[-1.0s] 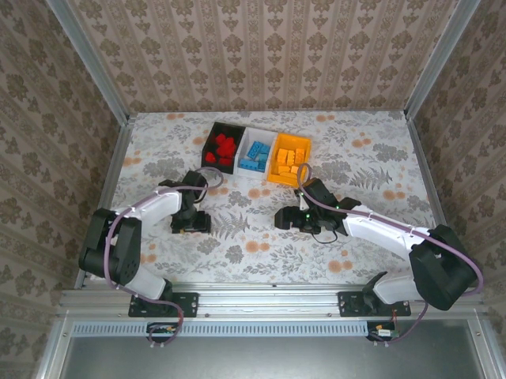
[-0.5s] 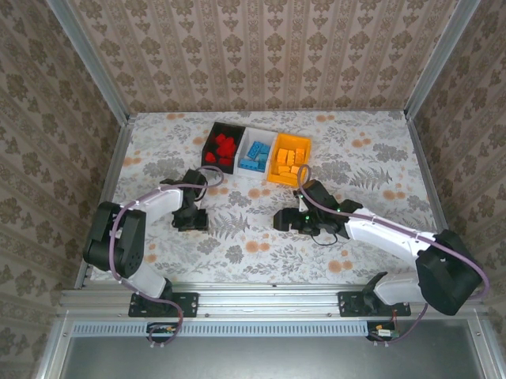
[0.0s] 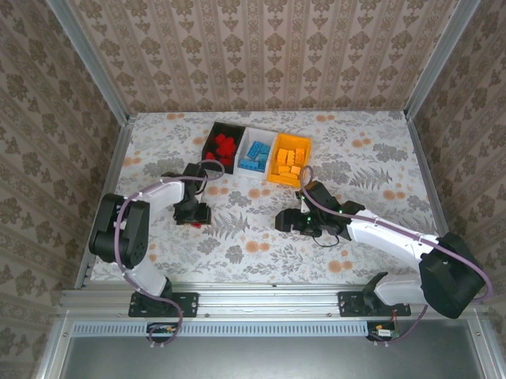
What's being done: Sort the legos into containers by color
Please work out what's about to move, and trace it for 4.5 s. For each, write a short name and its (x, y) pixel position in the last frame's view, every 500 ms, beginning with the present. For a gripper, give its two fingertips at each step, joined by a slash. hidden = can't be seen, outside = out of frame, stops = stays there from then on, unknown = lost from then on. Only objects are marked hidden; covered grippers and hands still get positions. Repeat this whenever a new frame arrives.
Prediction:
red lego brick: (196, 223) (197, 222) (198, 221) (204, 205) (215, 161) (224, 144) stops
robot's left gripper: (189, 223)/(204, 223) (196, 216)/(204, 217) (197, 216)/(205, 216) (203, 207)/(210, 205) (213, 151)/(220, 148) (213, 140)/(226, 136) (190, 138)/(212, 133) (150, 164)/(176, 158) (149, 181)/(177, 180) (154, 181)/(181, 180)
robot's right gripper: (277, 225)/(296, 228) (279, 225)/(298, 229) (281, 228)/(301, 231) (282, 228)/(301, 232) (286, 228)/(305, 231) (299, 208)/(319, 213) (334, 168)/(358, 174) (342, 177)/(365, 177) (337, 178)/(362, 178) (335, 176)/(361, 174)

